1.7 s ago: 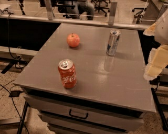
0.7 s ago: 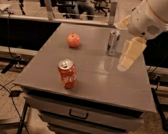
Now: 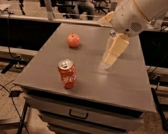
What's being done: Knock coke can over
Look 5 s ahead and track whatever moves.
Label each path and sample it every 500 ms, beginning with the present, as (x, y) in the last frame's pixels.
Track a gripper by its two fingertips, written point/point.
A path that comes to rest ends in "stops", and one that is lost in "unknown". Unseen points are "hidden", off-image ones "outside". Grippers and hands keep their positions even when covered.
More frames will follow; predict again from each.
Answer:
red coke can: (67, 74) (67, 74) (67, 74) (67, 74) (67, 74) (67, 74) (67, 74) (67, 74) (67, 74) (66, 69) (64, 64)
robot gripper: (104, 67)/(98, 22) (96, 68)/(93, 23) (86, 70)/(85, 25) (78, 74)/(79, 29) (73, 80)/(74, 36) (68, 86)/(70, 44) (66, 89)/(69, 49) (64, 89)/(68, 53) (61, 83)/(65, 57) (58, 76)/(62, 53) (55, 69)/(60, 50)

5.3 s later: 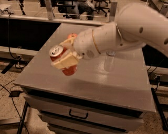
red coke can: (63, 60) (63, 46) (59, 44) (62, 43) (68, 43) (72, 50) (74, 55) (70, 58) (67, 61) (66, 63) (65, 64)
robot gripper: (52, 64)/(58, 47) (51, 51)/(56, 34) (47, 50)/(52, 35) (52, 49)/(55, 34) (60, 51)/(62, 37) (65, 57)/(66, 43) (67, 62)/(68, 48) (64, 66)/(64, 52) (61, 70)/(60, 55) (67, 70)/(64, 49) (73, 71)/(69, 43)

